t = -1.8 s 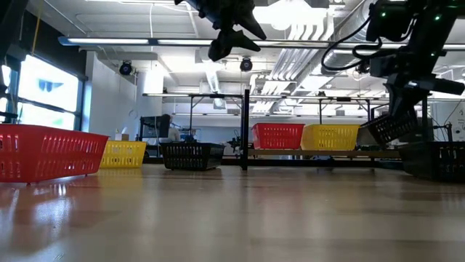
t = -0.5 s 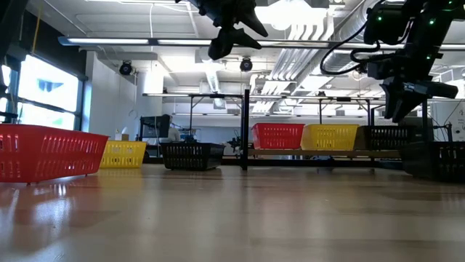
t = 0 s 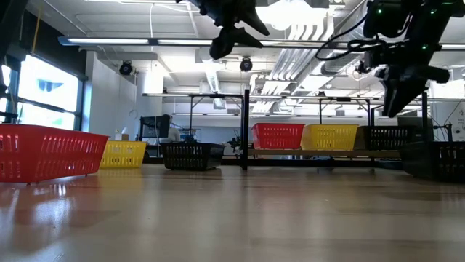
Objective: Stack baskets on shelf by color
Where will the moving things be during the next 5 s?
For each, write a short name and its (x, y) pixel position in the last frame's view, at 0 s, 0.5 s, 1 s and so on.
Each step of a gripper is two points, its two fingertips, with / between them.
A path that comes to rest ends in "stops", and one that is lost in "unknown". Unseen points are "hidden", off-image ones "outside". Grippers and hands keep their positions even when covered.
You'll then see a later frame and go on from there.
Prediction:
red plastic basket: (44, 153) (44, 153) (44, 153) (44, 153) (44, 153) (44, 153) (44, 153) (44, 153) (44, 153) (44, 153) (57, 140)
robot's left gripper: (263, 45)/(268, 35) (269, 39)/(274, 29) (269, 40)/(273, 29) (259, 51)/(264, 42) (203, 65)/(206, 59) (157, 47)/(158, 39) (102, 39)/(98, 28) (29, 56)/(13, 44) (7, 101)/outside outside (10, 139)/(8, 139)
robot's right gripper: (390, 117)/(386, 116) (406, 128)/(403, 127) (406, 130)/(404, 128) (403, 117)/(402, 117) (410, 106)/(411, 109) (393, 71)/(396, 80) (359, 4)/(360, 19) (357, 3)/(358, 18) (357, 5)/(359, 20) (359, 9)/(361, 24) (360, 12)/(362, 26)

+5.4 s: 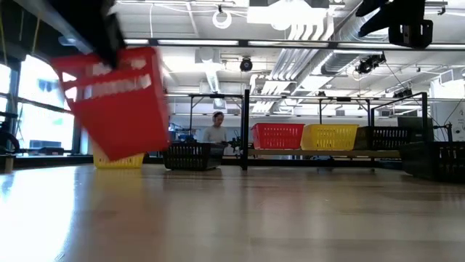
red plastic basket: (116, 100) (177, 64) (237, 28) (246, 24) (264, 50) (271, 81) (271, 94) (271, 98) (272, 101) (273, 104) (274, 108)
robot's left gripper: (118, 69)/(118, 68) (224, 7)/(224, 7) (239, 4)/(239, 4) (247, 4)/(247, 4) (269, 41)/(269, 41) (277, 75)/(277, 75) (277, 86)/(277, 86) (282, 94)/(282, 94) (280, 96)/(280, 96) (280, 94)/(281, 94) (281, 91)/(283, 93)
robot's right gripper: (358, 18)/(360, 32) (330, 26)/(334, 35) (319, 28)/(323, 34) (318, 35)/(323, 40) (320, 39)/(326, 43) (321, 40)/(326, 44) stops

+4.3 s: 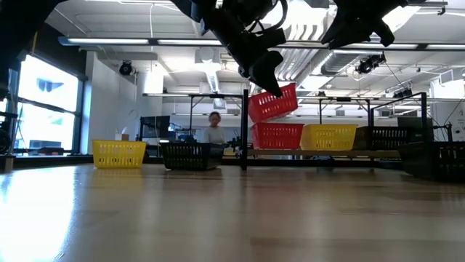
red plastic basket: (272, 103) (273, 106) (274, 110) (275, 114) (276, 133) stops
robot's left gripper: (280, 95)/(280, 95) (281, 93)/(283, 94) (281, 91)/(284, 92) (276, 104)/(278, 107) (278, 103)/(281, 106) (268, 55)/(271, 56) (218, 11)/(220, 8) (153, 22)/(153, 17) (115, 20)/(113, 14) stops
robot's right gripper: (322, 42)/(328, 46) (322, 42)/(328, 46) (322, 43)/(327, 47) (322, 44)/(328, 48) (323, 45)/(328, 49) (321, 45)/(326, 50) (322, 45)/(325, 52) (338, 49)/(342, 58) (408, 51)/(410, 63) (463, 94)/(458, 98) outside/(463, 122)

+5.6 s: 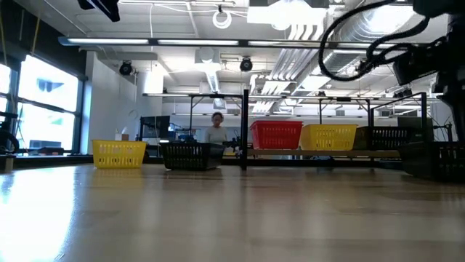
black plastic basket: (441, 161) (419, 128) (396, 95) (378, 72) (375, 83) (373, 95) (374, 111) (376, 119) (378, 124) (380, 129) (382, 134)
robot's left gripper: (116, 20)/(115, 14) (117, 20)/(116, 15) (120, 21)/(119, 16) (139, 39)/(139, 36) (147, 49)/(148, 47) (148, 54)/(149, 51) (150, 57)/(152, 55) (151, 61)/(153, 59) (152, 63)/(154, 61) (152, 63)/(155, 61) (147, 60)/(149, 57)
robot's right gripper: outside/(463, 147) outside (444, 95)/(444, 96) (390, 58)/(390, 58) (382, 63)/(382, 63) (383, 89)/(383, 89) (386, 109)/(386, 109) (389, 114)/(389, 114) (388, 121)/(388, 121) (389, 122)/(385, 120) (394, 105)/(391, 103)

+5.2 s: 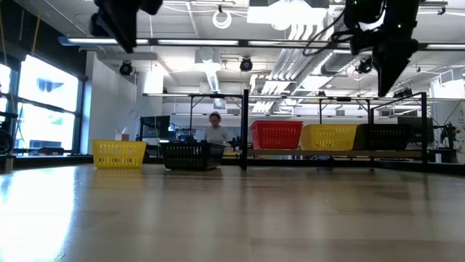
yellow plastic basket: (119, 154) (119, 154) (119, 154) (119, 154) (119, 154) (119, 154) (119, 154) (119, 154) (119, 154) (121, 152) (151, 92)
robot's left gripper: (130, 52)/(133, 48) (78, 12)/(79, 5) outside (74, 32)/(82, 25) (101, 61)/(111, 60) (96, 105)/(109, 105) (92, 129)/(106, 129) (84, 140)/(98, 139) (91, 150)/(100, 149) (100, 146)/(101, 146) (133, 92)/(133, 92)
robot's right gripper: (383, 96)/(382, 96) (370, 74)/(370, 78) (386, 52)/(385, 60) (379, 43)/(378, 51) (366, 48)/(363, 54) (354, 60)/(351, 63) (349, 67)/(347, 68) (349, 68)/(347, 70) (349, 68)/(346, 69) (343, 65)/(341, 66) (318, 22)/(316, 30)

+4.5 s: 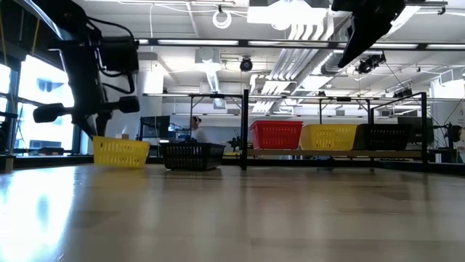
yellow plastic basket: (121, 152) (151, 92) (183, 60) (205, 57) (208, 83) (198, 96) (198, 95) (213, 88) (222, 89) (240, 102) (275, 102)
robot's left gripper: (100, 146)/(101, 146) (133, 92)/(133, 92) (167, 46)/(167, 46) (189, 60)/(189, 60) (186, 90)/(186, 90) (173, 97)/(173, 97) (174, 97)/(174, 97) (188, 92)/(188, 92) (197, 88)/(198, 88) (194, 93)/(207, 86) (195, 96)/(208, 88)
robot's right gripper: (343, 65)/(341, 66) (318, 22)/(316, 30) outside outside outside outside (210, 48)/(208, 50) (217, 60)/(215, 63) (232, 74)/(231, 75) (251, 86)/(251, 86) (294, 88)/(294, 88)

